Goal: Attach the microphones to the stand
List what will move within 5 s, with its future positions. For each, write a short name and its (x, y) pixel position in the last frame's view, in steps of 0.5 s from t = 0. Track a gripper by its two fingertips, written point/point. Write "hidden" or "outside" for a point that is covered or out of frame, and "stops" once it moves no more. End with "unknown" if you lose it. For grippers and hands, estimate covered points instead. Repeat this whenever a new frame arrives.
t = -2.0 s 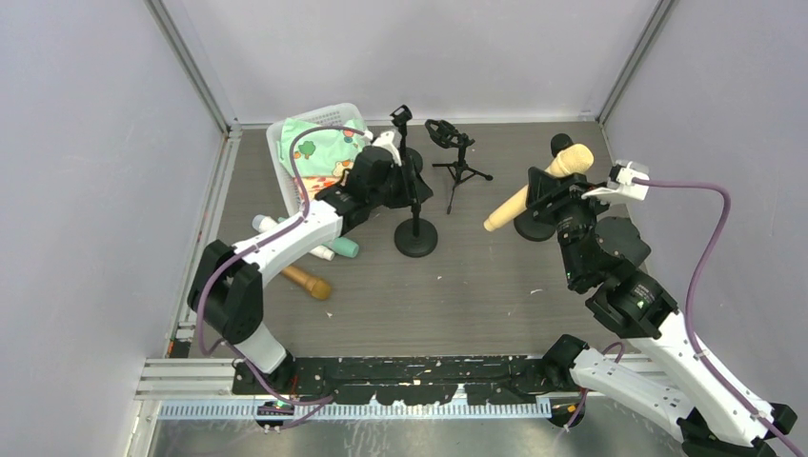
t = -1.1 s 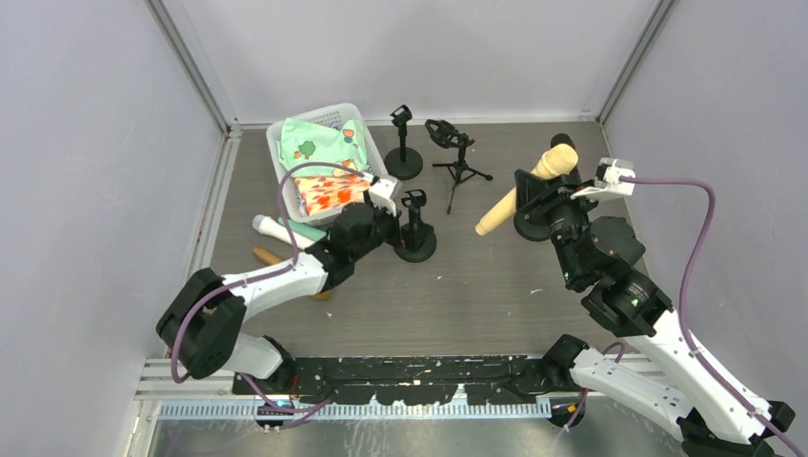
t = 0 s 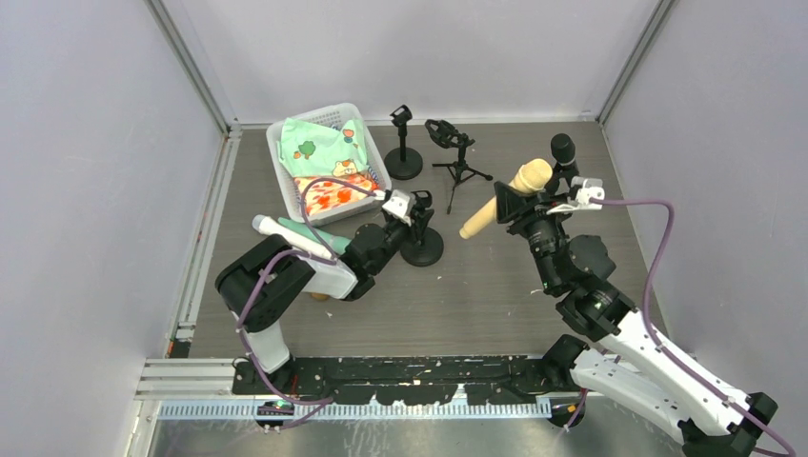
cream microphone: (508, 198) (487, 188) (475, 185) (469, 185) (462, 187) (457, 192) (451, 193) (445, 194) (436, 197) (439, 205) (442, 208)
black round-base stand: (422, 234) (430, 240) (437, 247) stops
robot's left gripper: (425, 205)/(432, 209) (433, 211)/(439, 215) (439, 218)/(445, 221) stops
robot's right gripper: (501, 182)/(514, 183) (479, 174)/(492, 171) (465, 173)/(478, 168) (460, 174)/(474, 168) (450, 179)/(463, 172) (445, 188)/(458, 180) (438, 190)/(451, 183) (430, 192)/(443, 185) (419, 199)/(431, 192) (424, 206)/(443, 196) (445, 223)/(469, 209)

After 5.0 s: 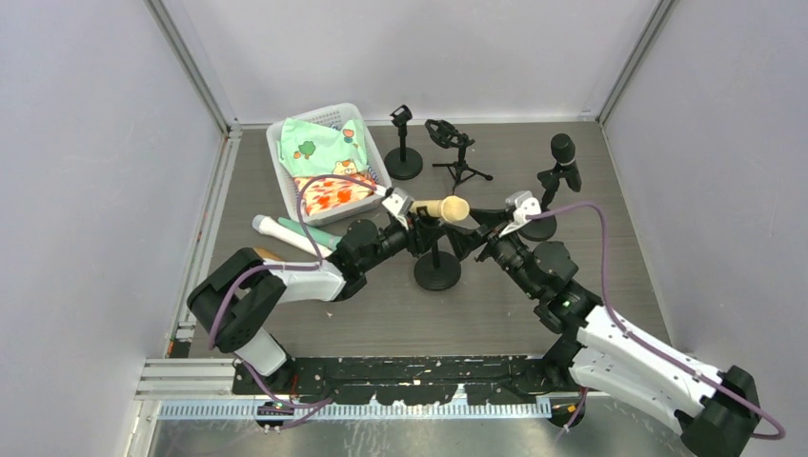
cream microphone: (442, 208) (443, 215) (444, 218) (444, 219) (442, 219) (440, 218) (437, 219) (437, 215) (455, 186) (485, 176) (512, 172)
black round-base stand: (434, 251) (428, 250) (428, 252) (426, 254) (424, 255) (424, 255) (425, 255) (428, 250) (447, 220) (474, 208) (498, 204)
robot's left gripper: (440, 222)/(445, 226) (438, 224)/(443, 229) (439, 226)/(444, 232) (438, 229)/(443, 235) (436, 230)/(441, 236) (436, 230)/(441, 235) (439, 232)/(444, 238) (438, 230)/(443, 236) (459, 193)/(465, 198) (490, 187)/(495, 192) (516, 181)/(521, 187)
robot's right gripper: (445, 223)/(470, 210) (442, 216)/(473, 204) (437, 223)/(466, 215) (440, 221)/(458, 216) (436, 220)/(454, 215) (428, 220)/(445, 214) (433, 225)/(457, 216) (469, 212)/(496, 198) (488, 215)/(518, 204) (524, 215)/(556, 206) (561, 213)/(596, 208)

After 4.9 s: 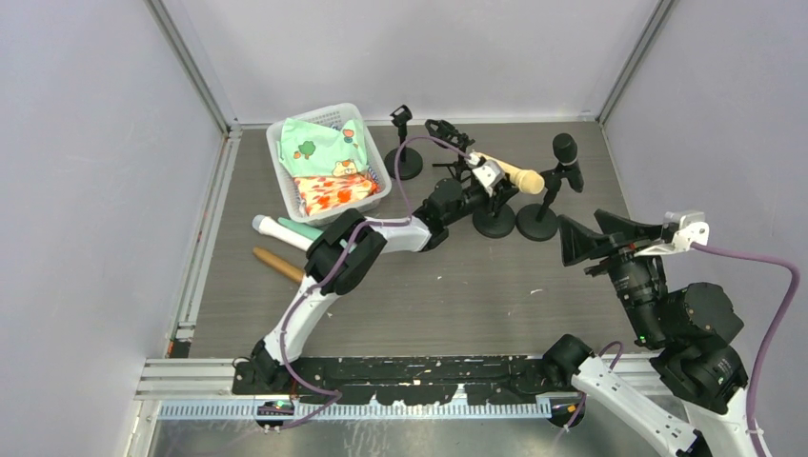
robot's left gripper: (513, 183)/(518, 189) (507, 182)/(521, 200) (497, 202)/(508, 216) (504, 206)/(512, 217) (517, 199)/(522, 205) (526, 201)/(528, 203) (506, 211)/(516, 225) (487, 214)/(499, 227) (485, 217)/(496, 228) (494, 215)/(504, 225) (478, 223)/(489, 235)

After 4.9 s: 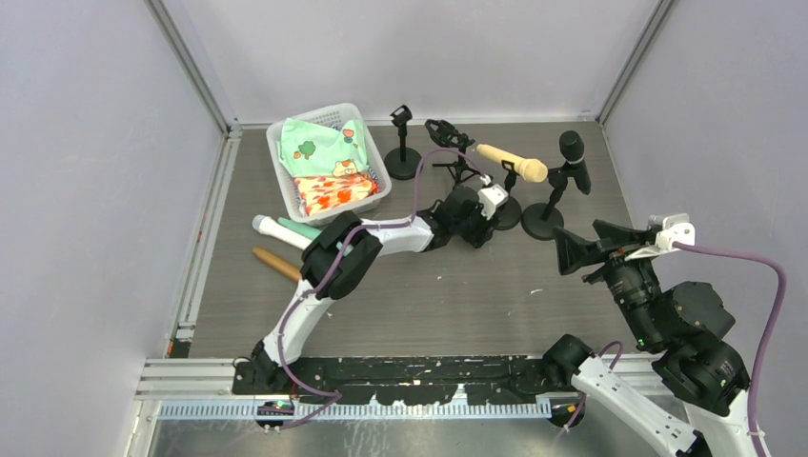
cream microphone: (513, 164) (521, 158) (529, 152) (535, 146) stops
black round-base stand: (504, 197) (510, 192) (517, 187) (523, 182) stops
black tripod stand with shock mount: (456, 157) (456, 157) (456, 157) (456, 157) (456, 157) (456, 157) (456, 157) (456, 155) (451, 160) (445, 173) (442, 220)
robot's left gripper: (479, 224)/(490, 235) (487, 216)/(498, 227) (496, 212)/(508, 223) (504, 206)/(516, 217) (493, 216)/(505, 228) (470, 221)/(484, 235) (449, 172)/(468, 184) (458, 151)/(476, 160) (461, 147)/(473, 151) (454, 171)/(459, 174) (455, 231)/(463, 242)
robot's right gripper: (556, 225)/(593, 218) (556, 225)/(592, 218) (556, 225)/(593, 218) (556, 225)/(593, 218) (557, 226)/(594, 219) (545, 221)/(582, 215) (536, 220)/(573, 214) (533, 221)/(568, 215) (532, 225)/(567, 219) stops

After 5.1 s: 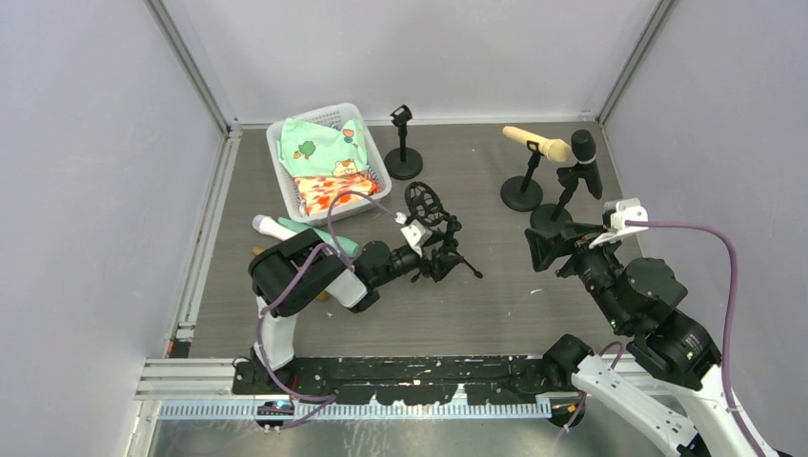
gold microphone: (294, 274) (294, 274) (294, 274) (294, 274) (294, 274) (294, 274) (286, 264) (273, 206) (380, 158) (398, 145) (406, 144)
robot's left gripper: (447, 233)/(462, 254) (414, 235)/(438, 258) (339, 228)/(373, 223) (280, 274)/(308, 246) (281, 290)/(303, 262) (290, 288)/(304, 269) (286, 284)/(292, 273) (264, 211)/(273, 201) (375, 169)/(388, 172) (387, 157)/(399, 165) (396, 156)/(407, 164)
robot's right gripper: (528, 228)/(563, 221) (522, 228)/(556, 221) (514, 225)/(548, 220) (508, 224)/(542, 220) (509, 224)/(543, 220) (511, 227)/(545, 223) (513, 227)/(547, 224) (516, 219)/(550, 216) (487, 190)/(518, 184) (420, 143)/(443, 141) (391, 133)/(407, 129)

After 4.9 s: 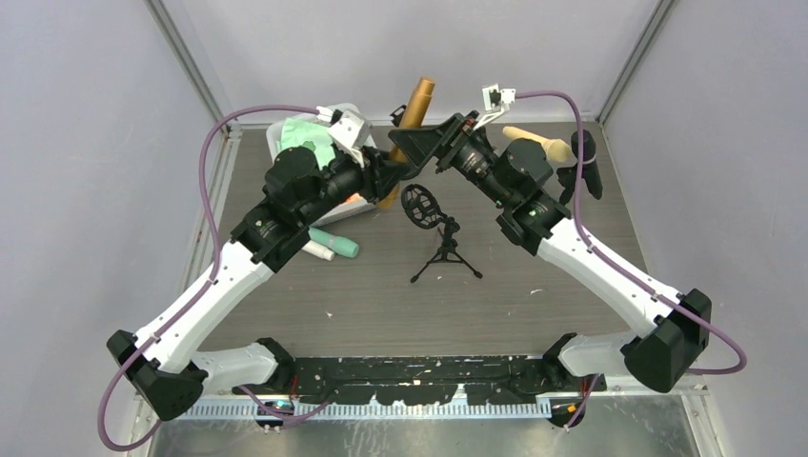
gold microphone: (407, 144) (404, 141) (431, 134) (449, 151) (449, 153) (452, 151) (438, 148) (414, 130) (420, 119) (431, 125) (436, 130)
robot's left gripper: (395, 156)/(407, 164) (393, 153)/(406, 162) (354, 136)/(381, 151) (378, 111)/(404, 125) (403, 156)/(423, 169) (410, 178)/(419, 185) (401, 176)/(411, 183) (385, 162)/(396, 168) (393, 157)/(403, 164) (401, 164)/(410, 172) (403, 167)/(414, 177)
robot's right gripper: (393, 132)/(410, 128) (391, 135)/(399, 131) (425, 134)/(436, 119) (437, 161)/(438, 146) (432, 160)/(431, 148) (434, 161)/(432, 148) (432, 174)/(435, 143) (458, 142)/(493, 131) (442, 113)/(460, 121) (430, 107)/(443, 113) (435, 110)/(441, 112)

